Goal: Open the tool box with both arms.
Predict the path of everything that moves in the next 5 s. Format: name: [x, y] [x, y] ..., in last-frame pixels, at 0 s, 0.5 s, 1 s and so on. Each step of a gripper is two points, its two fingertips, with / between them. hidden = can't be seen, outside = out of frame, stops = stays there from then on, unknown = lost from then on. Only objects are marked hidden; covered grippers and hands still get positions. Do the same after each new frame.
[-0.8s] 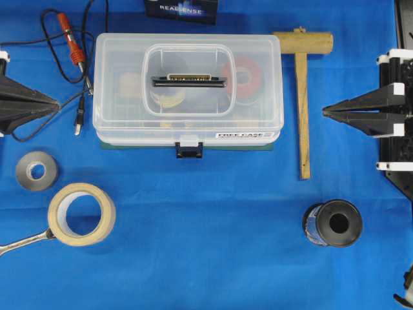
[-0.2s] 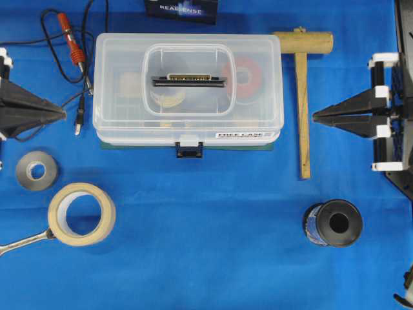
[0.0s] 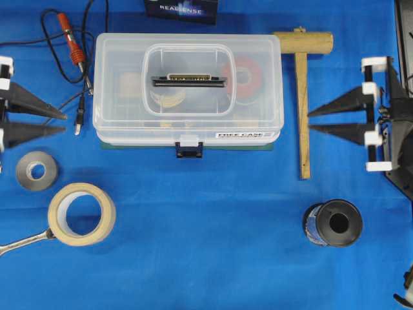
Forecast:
clear plastic tool box: [188, 90] [188, 90] [188, 90] [188, 90] [188, 89] [188, 87] [188, 82] [188, 78] [188, 72] stops
robot's left gripper: [65, 116]/[64, 130] [69, 97]/[71, 142] [82, 83]/[89, 126] [87, 82]/[94, 125] [89, 79]/[96, 123] [89, 71]/[96, 116] [78, 46]/[90, 91] [72, 21]/[89, 65] outside/[88, 27] outside outside
robot's right gripper: [311, 132]/[311, 112] [297, 134]/[304, 92] [280, 126]/[289, 85] [278, 125]/[287, 85] [277, 124]/[286, 84] [281, 118]/[290, 75] [284, 95]/[297, 53] [285, 70]/[302, 29] [284, 37]/outside [283, 3]/outside outside

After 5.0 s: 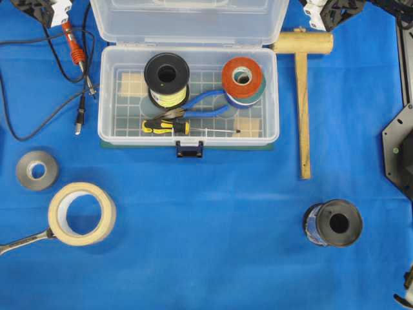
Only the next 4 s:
robot's left gripper: outside outside outside [75, 21]/[91, 67] [81, 84]/[80, 136] [59, 97]/[55, 148] [47, 107]/[41, 158] [49, 116]/[42, 164] [49, 116]/[42, 164]
robot's right gripper: outside outside outside [285, 51]/[307, 15] [281, 123]/[289, 79] [315, 133]/[321, 88] [330, 141]/[334, 98] [323, 149]/[328, 110] [324, 149]/[328, 110]

